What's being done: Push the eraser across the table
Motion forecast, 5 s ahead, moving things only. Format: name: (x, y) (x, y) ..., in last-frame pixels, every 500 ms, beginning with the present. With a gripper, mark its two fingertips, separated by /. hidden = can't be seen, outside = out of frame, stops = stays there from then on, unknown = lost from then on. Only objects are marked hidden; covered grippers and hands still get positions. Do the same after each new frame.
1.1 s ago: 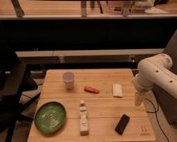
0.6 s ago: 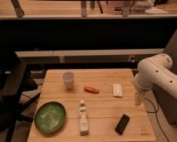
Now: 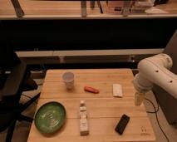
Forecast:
robot's right gripper: (137, 102)/(132, 82) (136, 103)/(131, 83) (134, 109)/(129, 89) (133, 111)/(127, 91) (132, 112)/(127, 93) (132, 113)/(127, 94) (131, 113)/(127, 96) (131, 114)/(126, 97) (130, 112)/(127, 100) (130, 111)/(129, 109) (130, 115)/(130, 113)

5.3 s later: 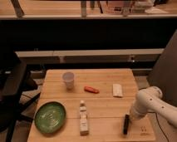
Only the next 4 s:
black eraser: (126, 124) (126, 128) (126, 131) (125, 131) (124, 131) (122, 132) (121, 132) stops
robot's right gripper: (131, 117)/(130, 116) (129, 119)/(128, 117) (128, 119)/(127, 117) (125, 119)/(124, 117) (123, 119)/(122, 117) (118, 119)/(117, 118) (115, 120)/(114, 118) (113, 120)/(112, 118) (110, 120)/(109, 118)

